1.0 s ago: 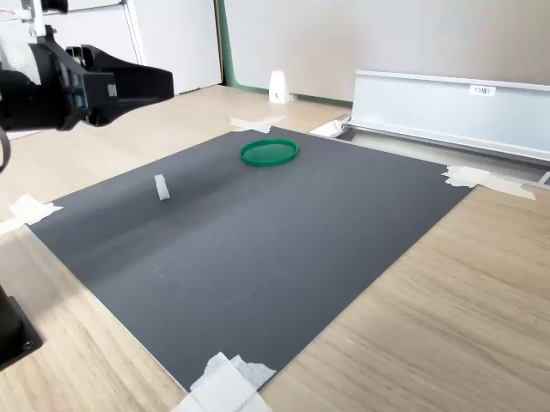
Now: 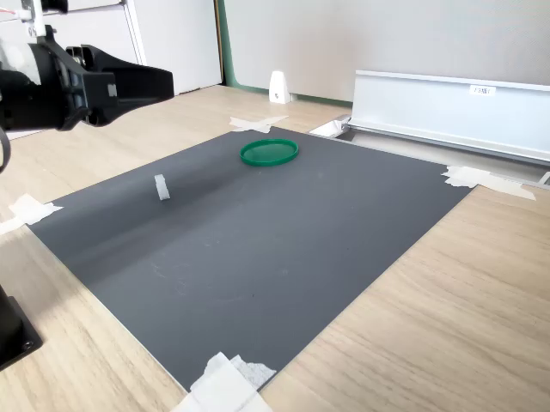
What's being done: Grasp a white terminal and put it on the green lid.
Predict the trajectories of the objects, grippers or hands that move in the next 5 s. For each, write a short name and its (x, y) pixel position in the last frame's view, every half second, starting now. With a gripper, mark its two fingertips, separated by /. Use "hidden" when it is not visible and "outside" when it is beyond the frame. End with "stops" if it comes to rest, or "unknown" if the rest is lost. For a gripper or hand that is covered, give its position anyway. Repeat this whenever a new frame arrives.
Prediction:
black robot gripper: (173, 87)/(171, 83) (173, 87)/(171, 83) (166, 83)/(165, 80) (178, 94)/(175, 92) (182, 140)/(165, 136) (174, 156)/(136, 149) (152, 161)/(102, 154) (170, 168)/(121, 179) (180, 184)/(136, 195) (175, 191)/(145, 199) (170, 184)/(156, 185)

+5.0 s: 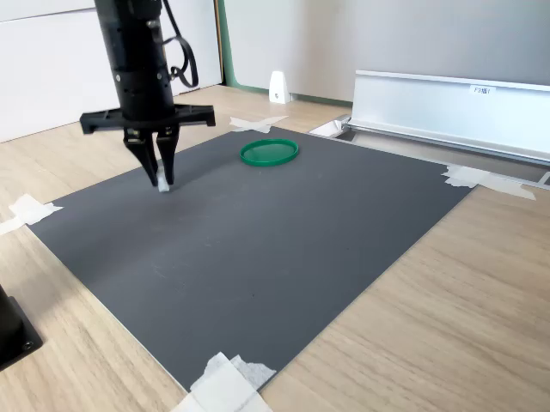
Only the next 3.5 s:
white terminal block: (162, 179) (233, 121) (265, 138) (266, 144) stops
black robot gripper: (170, 184)/(156, 185) (241, 124)/(227, 124) (271, 143)/(258, 142) (281, 143)/(254, 139) outside outside outside (168, 104)/(167, 100)

